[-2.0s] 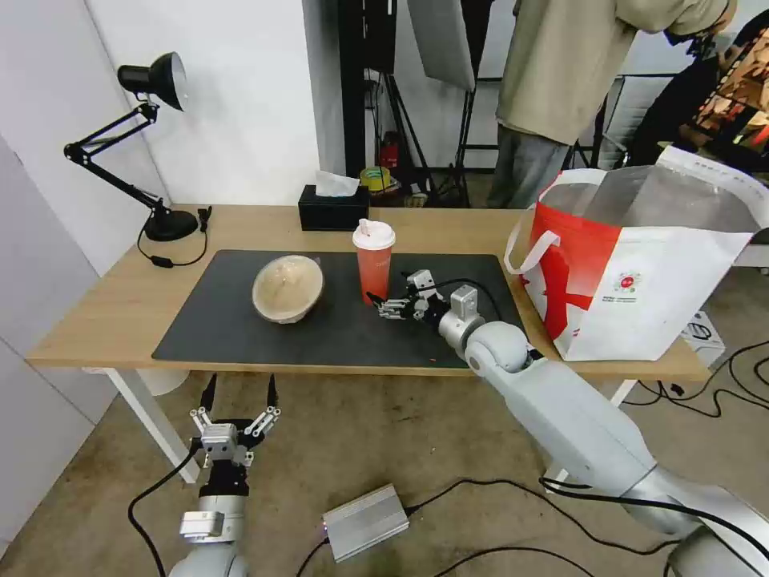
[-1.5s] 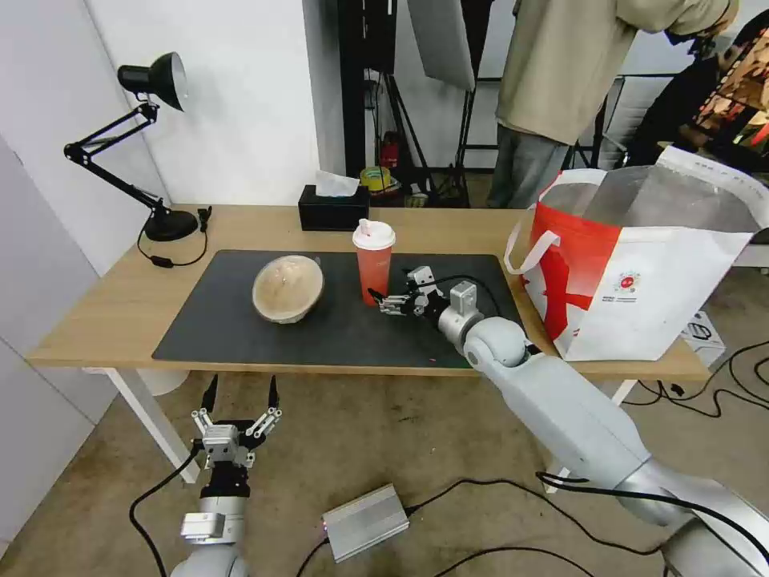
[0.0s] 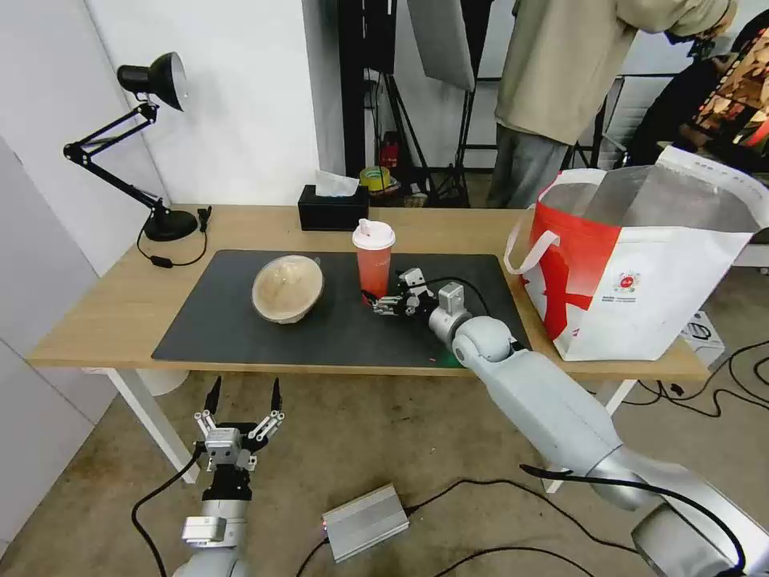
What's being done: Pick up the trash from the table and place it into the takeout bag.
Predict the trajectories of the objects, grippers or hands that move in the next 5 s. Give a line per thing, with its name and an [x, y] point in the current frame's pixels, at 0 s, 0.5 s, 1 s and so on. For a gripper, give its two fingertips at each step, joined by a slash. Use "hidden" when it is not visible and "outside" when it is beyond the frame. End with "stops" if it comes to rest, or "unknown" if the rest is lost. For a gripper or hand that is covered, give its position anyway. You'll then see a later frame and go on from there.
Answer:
red cup with white lid: [374, 262] [374, 262] [374, 262] [374, 262] [376, 259] [381, 255] [382, 249] [383, 244] [391, 233] [404, 218] [434, 191]
robot's right gripper: [398, 273]/[364, 292] [397, 270]/[363, 289] [392, 268]/[359, 287] [390, 266]/[358, 285] [391, 265]/[361, 282] [382, 269]/[369, 276] [376, 272]/[374, 273] [378, 264]/[376, 266] [380, 251]/[378, 253] [393, 241]/[391, 242] [421, 218]/[419, 220]

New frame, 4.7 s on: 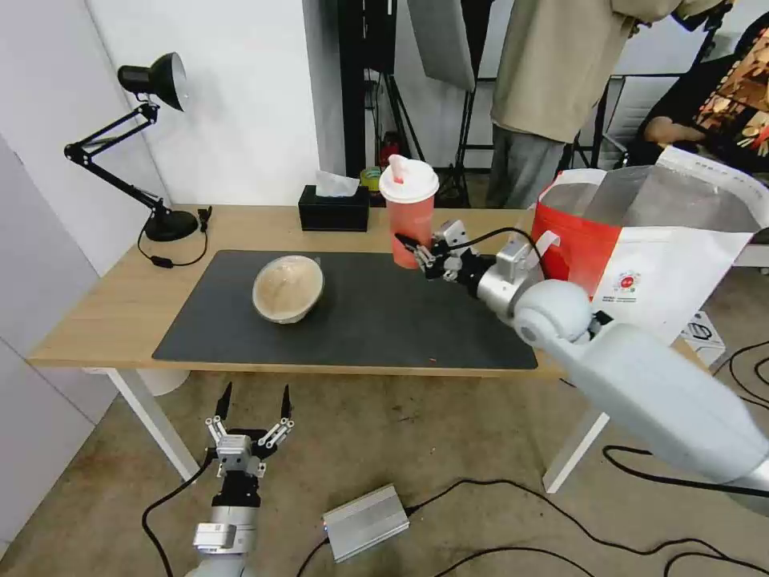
red cup with white lid: [410, 212] [449, 182] [488, 160] [549, 135] [588, 129] [629, 114] [650, 122] [658, 139] [661, 149] [662, 156] [647, 163]
robot's left gripper: [229, 387]/[288, 389] [231, 388]/[290, 390] [238, 390]/[295, 393] [241, 391]/[298, 396] [248, 394]/[304, 400] [251, 393]/[307, 399] [253, 394]/[310, 400] [253, 397]/[310, 403] [258, 399]/[315, 405] stops
robot's right gripper: [400, 234]/[397, 236] [430, 208]/[428, 210] [469, 189]/[466, 191] [522, 172]/[519, 174] [562, 162]/[559, 164] [610, 142]/[607, 145] [647, 143]/[644, 146] [663, 160]/[660, 163] [669, 171]/[666, 174] [673, 173]/[671, 176] [660, 180]/[657, 183]

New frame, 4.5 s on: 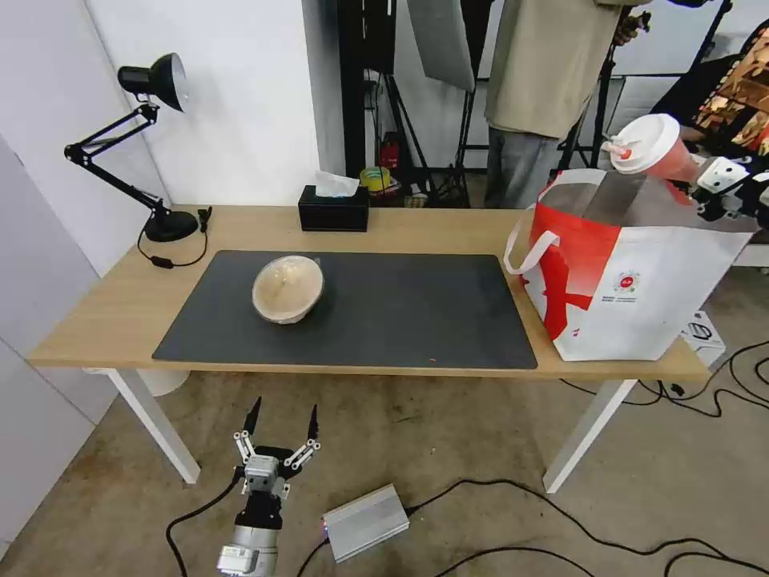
red cup with white lid: [662, 156] [647, 163] [631, 170] [617, 192] [603, 222] [601, 230] stops
robot's left gripper: [259, 402]/[316, 409] [259, 403]/[316, 410] [259, 404]/[316, 411] [260, 406]/[316, 413] [261, 408]/[318, 414] [264, 407]/[320, 413] [265, 406]/[322, 413] [260, 409]/[317, 416] [238, 405]/[299, 411] [222, 388]/[286, 393] [223, 379]/[288, 384]
robot's right gripper: [673, 173]/[671, 176] [660, 180]/[657, 183] [646, 184]/[644, 187] [645, 188]/[642, 193] [657, 172]/[636, 206] [676, 156]/[644, 209] [679, 144]/[642, 200] [675, 127]/[620, 185] [633, 107]/[565, 155] [600, 141]/[533, 179] [606, 185]/[534, 220]

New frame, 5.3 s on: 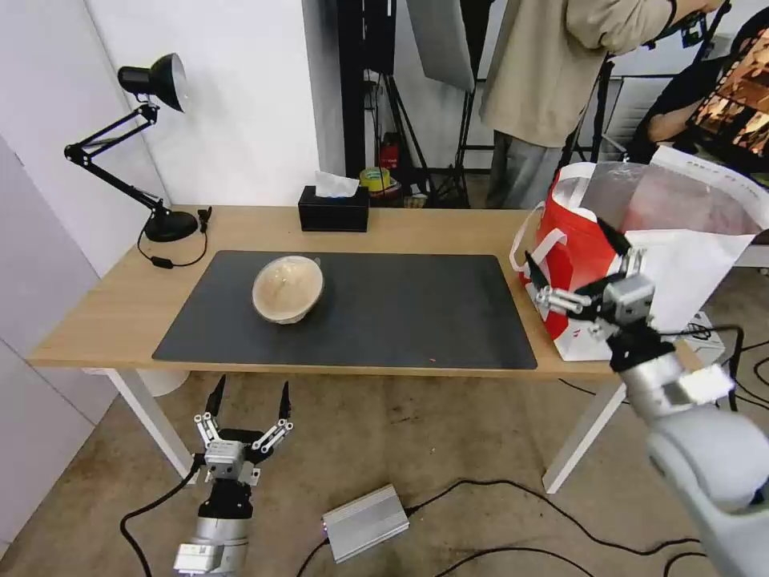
robot's left gripper: [222, 380]/[288, 386] [219, 377]/[285, 383] [218, 376]/[285, 382] [218, 375]/[285, 380] [219, 373]/[285, 378] [217, 372]/[284, 377] [217, 366]/[284, 372] [219, 343]/[285, 352] [219, 318]/[282, 333] [228, 289]/[286, 312] [251, 268]/[302, 298]
robot's right gripper: [600, 222]/[529, 254] [589, 272]/[521, 298] [574, 323]/[510, 346] [571, 338]/[506, 361] stops

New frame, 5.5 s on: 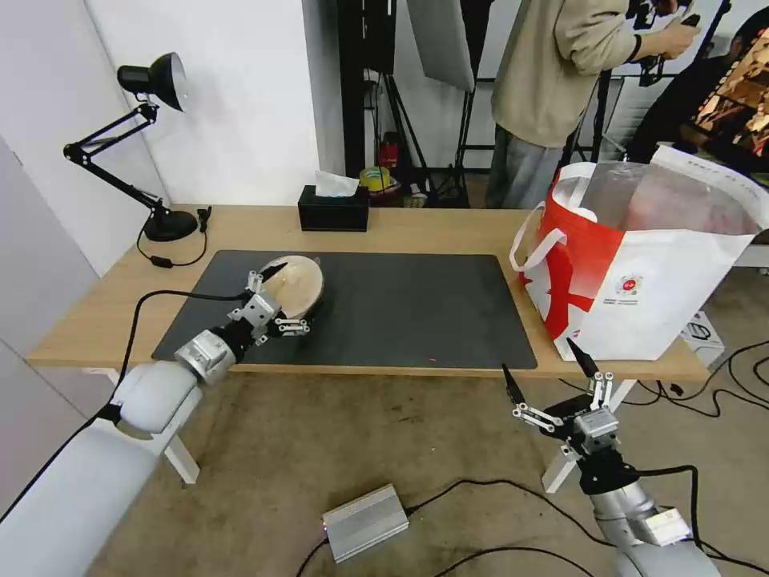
robot's left gripper: [283, 264]/[322, 304] [288, 267]/[319, 311] [277, 270]/[307, 313] [283, 276]/[312, 317] [287, 278]/[313, 319] [287, 280]/[312, 321] [284, 281]/[308, 322] [282, 283]/[306, 323] [282, 286]/[301, 317] [291, 299]/[296, 308] [296, 301]/[296, 301]

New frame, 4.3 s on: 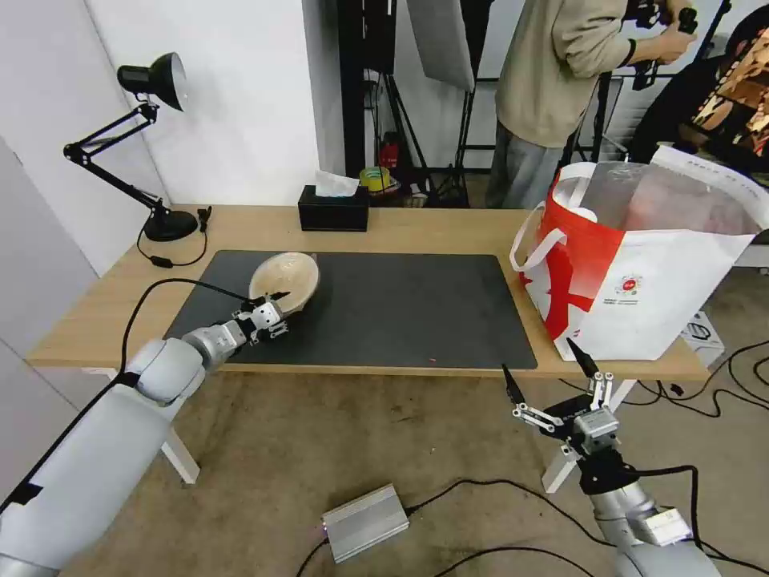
beige paper bowl: [285, 286] [280, 284] [280, 279] [282, 270] [299, 249] [338, 219] [391, 187] [445, 155] [500, 130] [535, 122] [549, 128]
robot's left gripper: [287, 293]/[298, 311] [295, 302]/[295, 303] [297, 301]/[297, 302] [300, 293]/[301, 293] [309, 268]/[310, 269] [356, 242]/[357, 243] [412, 203]/[412, 204] [463, 181]/[463, 182] [510, 158]/[510, 158] [561, 148]/[561, 149] [570, 154]/[570, 155]

